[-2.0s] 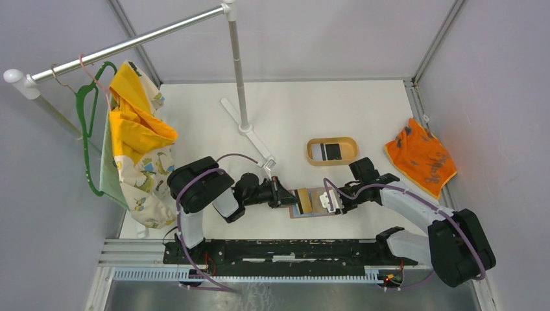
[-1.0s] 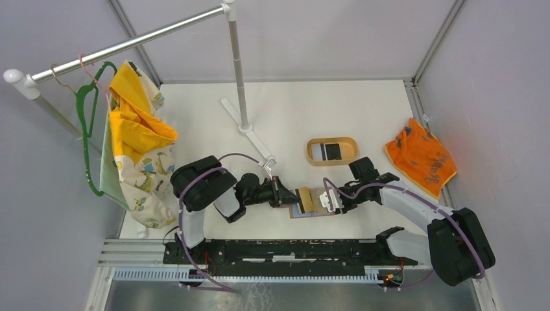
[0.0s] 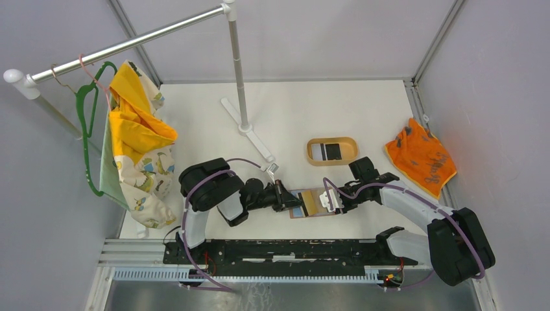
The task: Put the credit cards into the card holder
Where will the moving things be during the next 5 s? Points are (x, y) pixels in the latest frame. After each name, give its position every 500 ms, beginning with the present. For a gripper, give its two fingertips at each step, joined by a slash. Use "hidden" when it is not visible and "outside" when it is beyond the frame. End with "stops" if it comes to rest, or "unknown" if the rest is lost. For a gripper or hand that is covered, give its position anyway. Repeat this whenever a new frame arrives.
robot's left gripper: (304, 203)/(304, 203) (305, 204)/(305, 204) (307, 203)/(307, 203) (307, 204)/(307, 204) (307, 205)/(307, 205) (310, 205)/(310, 205) (313, 205)/(314, 204) stops
robot's right gripper: (332, 208)/(329, 201) (332, 208)/(329, 201) (332, 208)/(329, 201) (332, 208)/(329, 201) (332, 208)/(329, 201) (332, 208)/(329, 201) (332, 206)/(328, 196) (305, 215)/(305, 215) (303, 211)/(303, 211) (309, 210)/(309, 210) (314, 208)/(314, 208)

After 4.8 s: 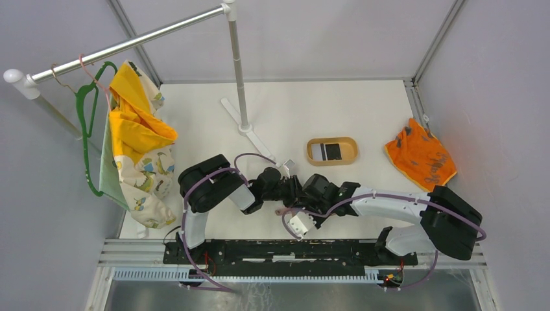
black card: (333, 152) (333, 152) (333, 152) (333, 152) (333, 152) (333, 152) (333, 152) (333, 152) (332, 152) (323, 157) (316, 160)
tan oval tray: (332, 151) (332, 151) (332, 151) (332, 151) (332, 151) (332, 151) (332, 151) (332, 151) (331, 151) (322, 157) (316, 160)
robot's left gripper: (313, 204)/(316, 203) (312, 204)/(315, 202) (308, 197)/(310, 196) (308, 200)/(308, 200) (316, 194)/(316, 194) (301, 171)/(303, 172) (276, 164)/(295, 169) (277, 168)/(296, 173) stops
robot's right gripper: (313, 208)/(313, 208) (316, 207)/(315, 207) (321, 195)/(320, 193) (320, 190)/(320, 189) (321, 189)/(320, 187) (326, 161)/(337, 139) (325, 140)/(340, 134) (330, 147)/(345, 146) (327, 147)/(339, 148) (319, 150)/(326, 151) (317, 151)/(321, 152)

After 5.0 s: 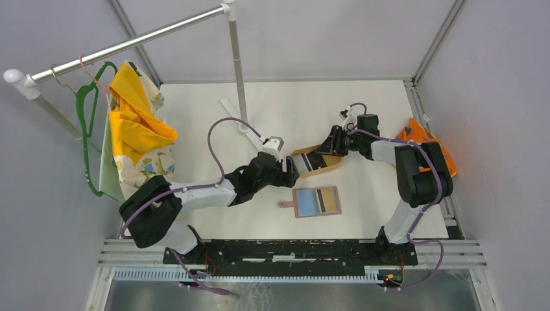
black card: (316, 160) (313, 161) (309, 164) (309, 163) (311, 163) (311, 158) (316, 152) (321, 149) (320, 149) (316, 154) (306, 173)
robot's left gripper: (280, 170)/(298, 174) (285, 166)/(299, 168) (283, 166)/(297, 168) (283, 166)/(296, 168) (283, 166)/(296, 168) (284, 166)/(297, 167) (281, 159)/(294, 161) (285, 160)/(299, 168) (301, 165)/(308, 169) (311, 159)/(312, 159) (302, 177)/(302, 177)
robot's right gripper: (316, 151)/(321, 152) (313, 151)/(316, 152) (308, 154)/(310, 154) (304, 158)/(304, 158) (307, 157)/(311, 157) (310, 161)/(310, 161) (320, 147)/(320, 147) (324, 147)/(324, 147) (323, 146)/(323, 146) (316, 151)/(316, 151) (314, 162)/(315, 151)

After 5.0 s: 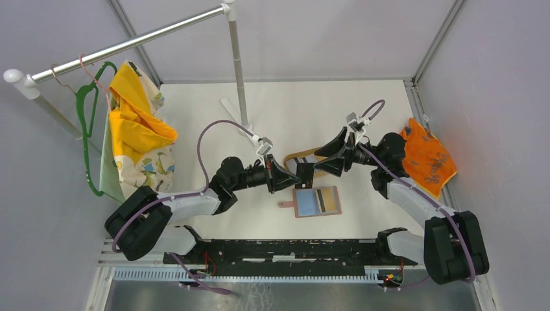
black card: (304, 175) (303, 177) (303, 177) (306, 180) (319, 192) (324, 202) stops
robot's left gripper: (301, 179)/(301, 179) (299, 181)/(299, 181) (300, 181)/(300, 181) (292, 172)/(297, 179) (279, 184)/(287, 187) (279, 187)/(292, 192) (283, 192)/(293, 196) (288, 195)/(299, 199) stops
robot's right gripper: (313, 165)/(314, 153) (306, 176)/(306, 169) (306, 173)/(306, 171) (308, 175)/(308, 175) (322, 185)/(322, 185) (326, 197)/(326, 197) stops

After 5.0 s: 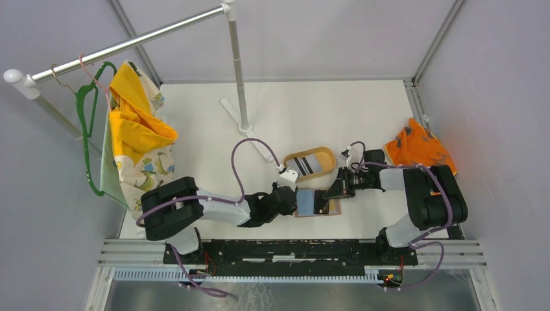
robot's left gripper: (291, 197)/(295, 199) (291, 197)/(296, 199) (292, 197)/(296, 199) (292, 197)/(296, 199) (290, 192)/(301, 197) (315, 197)/(322, 201) (334, 204)/(337, 206) (330, 202)/(332, 203) (322, 199)/(330, 202) (314, 195)/(324, 199) (302, 195)/(313, 199)
robot's right gripper: (324, 196)/(324, 196) (323, 196)/(323, 196) (323, 196)/(323, 196) (321, 196)/(321, 196) (320, 196)/(320, 196) (320, 196)/(320, 196) (320, 196)/(320, 196) (319, 196)/(320, 196) (319, 196)/(320, 196) (318, 193)/(320, 194) (322, 186)/(323, 185)

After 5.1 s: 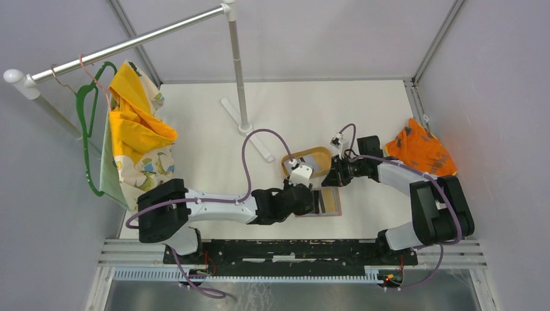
robot's left gripper: (299, 194)/(306, 196) (290, 193)/(290, 193) (293, 196)/(293, 196) (293, 196)/(293, 196) (294, 197)/(294, 197) (292, 193)/(296, 194) (295, 198)/(296, 198) (296, 199)/(297, 199) stops
robot's right gripper: (322, 184)/(322, 184) (320, 187)/(320, 187) (319, 185)/(319, 185) (321, 194)/(321, 194) (316, 198)/(316, 198) (315, 194)/(315, 194) (316, 201)/(316, 201) stops

